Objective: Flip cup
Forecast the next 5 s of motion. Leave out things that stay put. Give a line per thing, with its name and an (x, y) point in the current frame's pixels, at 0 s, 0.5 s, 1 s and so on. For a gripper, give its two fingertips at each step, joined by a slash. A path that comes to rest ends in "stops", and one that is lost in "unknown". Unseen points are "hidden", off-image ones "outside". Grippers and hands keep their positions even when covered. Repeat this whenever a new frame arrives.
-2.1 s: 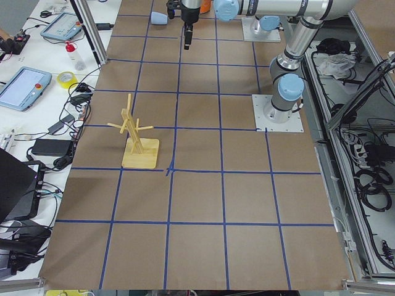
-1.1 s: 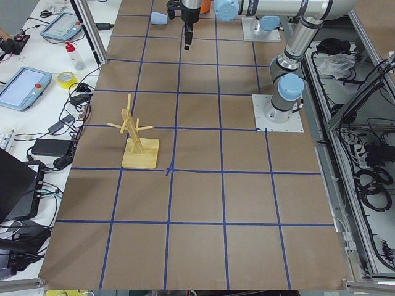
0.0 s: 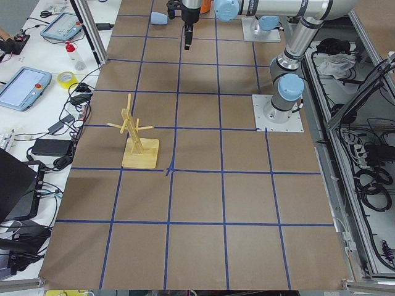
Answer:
light blue cup: (159, 18) (159, 18) (159, 18) (159, 18) (159, 18) (159, 18) (158, 18) (156, 23) (154, 31) (156, 44) (162, 61)
robot's right gripper: (180, 5)/outside (171, 6)/outside (167, 11)/(171, 2) (162, 18)/(164, 10) (161, 24)/(162, 15) (161, 27)/(163, 18) (160, 27)/(161, 20) (156, 24)/(156, 16) (155, 35)/(153, 26) (165, 53)/(157, 46) (168, 71)/(157, 67)

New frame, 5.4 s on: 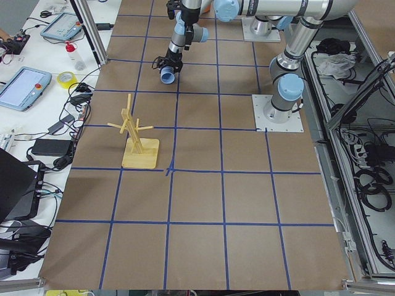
light blue cup: (167, 75) (168, 75) (169, 75) (169, 75) (169, 75) (169, 75) (169, 75) (169, 75) (169, 75) (163, 79) (157, 83)
robot's left gripper: (187, 51)/(186, 38) (187, 51)/(186, 39) (187, 51)/(187, 39) (188, 52)/(187, 39) (186, 53)/(186, 40) (179, 60)/(179, 46) (169, 73)/(169, 57) (170, 81)/(168, 66) (171, 76)/(168, 61) (169, 69)/(168, 66) (158, 66)/(157, 65)
robot's right gripper: (172, 77)/(161, 74) (173, 77)/(162, 75) (174, 77)/(161, 75) (174, 69)/(160, 66) (170, 50)/(156, 43) (170, 25)/(159, 17) (175, 7)/outside outside outside outside outside

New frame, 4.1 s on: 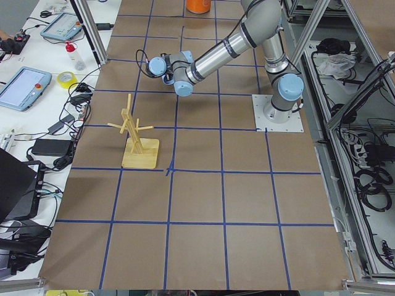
light blue cup: (169, 75) (162, 80) (155, 85) (148, 89) (147, 96) (147, 101) stops
robot's left gripper: (171, 75)/(168, 61) (167, 67)/(166, 66) (154, 68)/(154, 67) (150, 84)/(150, 83) (149, 92)/(150, 91) (152, 97)/(152, 96) (151, 98)/(153, 93) (148, 83)/(154, 72) (161, 57)/(166, 46) (176, 48)/(178, 36) (179, 42)/(178, 30)

